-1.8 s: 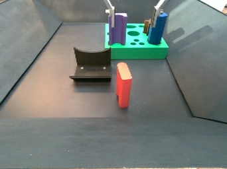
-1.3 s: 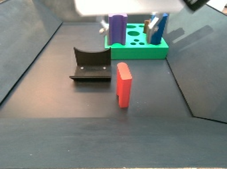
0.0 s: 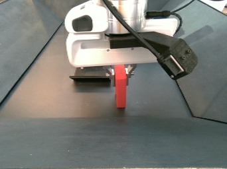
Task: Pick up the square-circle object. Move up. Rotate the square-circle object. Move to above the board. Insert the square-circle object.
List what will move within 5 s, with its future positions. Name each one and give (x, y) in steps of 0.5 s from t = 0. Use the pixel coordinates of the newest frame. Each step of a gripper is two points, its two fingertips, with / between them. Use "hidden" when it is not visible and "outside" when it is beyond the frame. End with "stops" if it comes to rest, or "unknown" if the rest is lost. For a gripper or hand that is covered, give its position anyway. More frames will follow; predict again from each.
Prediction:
red square-circle peg: (121, 85) (121, 86) (121, 81) (126, 67) (138, 40) (148, 13) (148, 16) (144, 36) (141, 52) (140, 56) (140, 58)
gripper: (113, 84)/(127, 83) (113, 85)/(127, 84) (112, 84)/(127, 83) (114, 70)/(130, 69) (130, 40)/(146, 40) (140, 3)/(155, 2) (139, 17)/(153, 16) (136, 37)/(149, 37) (134, 54)/(145, 54) (126, 52)/(152, 53) (129, 34)/(157, 35)

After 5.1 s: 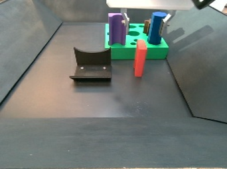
red square-circle peg: (140, 58) (140, 58) (140, 58) (140, 58) (140, 58) (140, 58) (140, 58) (140, 54) (142, 40) (145, 22) (147, 4)
gripper: (129, 34)/(157, 35) (130, 33)/(158, 38) (132, 31)/(156, 40) (136, 30)/(153, 42) (140, 29)/(148, 42) (141, 33)/(146, 47) (139, 47)/(144, 61) (139, 54)/(141, 60) (141, 38)/(142, 44) (144, 20)/(146, 25) outside/(149, 1)

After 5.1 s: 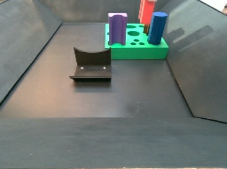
red square-circle peg: (148, 1) hidden hidden hidden hidden hidden hidden hidden (147, 1) (148, 7) (148, 10)
gripper: outside outside outside outside outside outside outside outside outside (142, 7)/(150, 6) (142, 11)/(151, 11)

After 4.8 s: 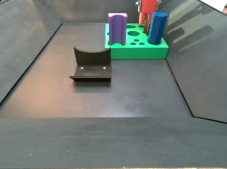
red square-circle peg: (148, 10) (148, 11) (148, 12) (149, 14) (149, 14) (149, 14) (149, 14) (149, 15) (149, 15) (149, 15) (147, 16)
gripper: (143, 11)/(151, 10) (143, 12)/(151, 11) (143, 12)/(151, 12) (143, 14)/(151, 14) (143, 14)/(151, 14) (145, 14)/(153, 14) (142, 13)/(150, 14) (144, 14)/(152, 14) (144, 15)/(152, 15) (144, 15)/(152, 15) (142, 16)/(150, 16)

